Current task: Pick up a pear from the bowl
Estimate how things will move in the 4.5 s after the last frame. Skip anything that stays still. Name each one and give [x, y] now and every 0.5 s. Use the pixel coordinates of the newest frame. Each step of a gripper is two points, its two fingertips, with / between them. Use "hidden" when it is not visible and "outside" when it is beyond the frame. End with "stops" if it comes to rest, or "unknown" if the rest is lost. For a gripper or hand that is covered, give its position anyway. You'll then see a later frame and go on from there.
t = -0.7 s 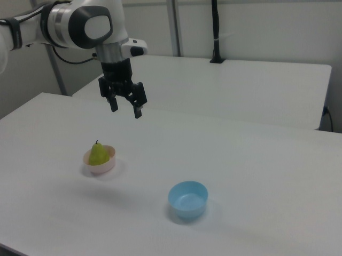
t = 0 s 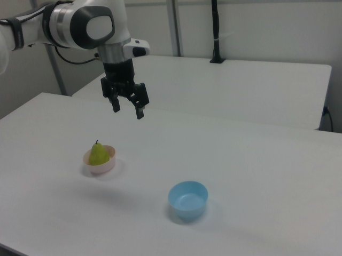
green pear: [99, 156] [99, 156] [99, 156] [99, 152] [101, 145] [102, 138] [118, 140] [139, 149] [142, 158] [145, 166]
gripper: [140, 118]/[119, 112] [119, 117]/[97, 114] [107, 133]/[85, 132] [110, 150]/[90, 150] [108, 157]/[95, 158] [107, 143]/[94, 143] [125, 136]/[111, 135] [147, 154]/[133, 152] [154, 163]/[135, 161] [146, 126]/[125, 123]

